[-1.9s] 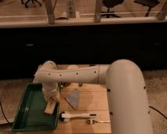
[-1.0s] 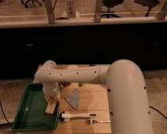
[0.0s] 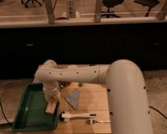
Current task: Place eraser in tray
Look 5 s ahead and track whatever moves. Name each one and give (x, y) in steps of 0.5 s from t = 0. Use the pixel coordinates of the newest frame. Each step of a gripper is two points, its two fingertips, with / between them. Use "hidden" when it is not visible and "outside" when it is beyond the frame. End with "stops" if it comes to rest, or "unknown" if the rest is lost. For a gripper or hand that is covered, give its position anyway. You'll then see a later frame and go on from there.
tan rectangular eraser: (52, 106) (52, 106) (52, 105) (52, 105) (52, 105) (52, 104) (52, 104) (51, 104) (50, 103) (50, 103) (49, 103)
robot's right gripper: (54, 103)/(52, 103) (54, 103)/(52, 103) (54, 103)/(53, 103) (54, 103)/(53, 103) (54, 102)/(52, 102) (54, 102)/(53, 102) (54, 101)/(53, 101) (54, 100)/(52, 100) (53, 100)/(52, 100) (52, 100)/(51, 100) (52, 100)/(50, 100)

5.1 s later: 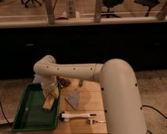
tan rectangular eraser: (49, 102) (48, 102) (48, 102) (47, 102) (47, 102) (47, 101) (47, 101) stops
robot's right gripper: (52, 100)/(50, 100) (51, 100)/(50, 99) (51, 99)/(49, 99) (50, 99)/(49, 99) (50, 99)/(49, 99) (50, 99)/(49, 99) (50, 98)/(49, 98) (50, 98)/(48, 98) (51, 98)/(47, 97) (56, 98)/(42, 96) (57, 97)/(39, 95)

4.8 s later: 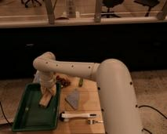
tan rectangular eraser: (46, 99) (48, 101) (50, 103) stops

